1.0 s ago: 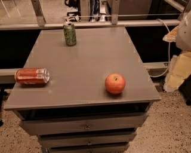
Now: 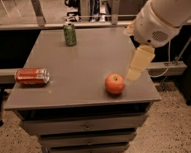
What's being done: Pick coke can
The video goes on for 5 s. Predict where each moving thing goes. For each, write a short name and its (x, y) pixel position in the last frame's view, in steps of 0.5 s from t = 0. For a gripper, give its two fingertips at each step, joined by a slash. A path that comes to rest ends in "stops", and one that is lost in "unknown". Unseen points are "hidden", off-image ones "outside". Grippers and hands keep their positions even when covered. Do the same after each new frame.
red coke can: (32, 76) (32, 76) (32, 76) (32, 76) (32, 76) (32, 76) (32, 76) (32, 76) (32, 76) (33, 73) (36, 66)
robot gripper: (128, 83)/(124, 32) (99, 78)/(96, 23) (97, 77)/(94, 21) (70, 78)/(71, 27) (45, 75)/(49, 30) (30, 82)/(35, 42) (22, 88)/(29, 50) (20, 90)/(27, 55) (24, 89)/(30, 58) (27, 83)/(31, 64) (30, 74)/(33, 59)

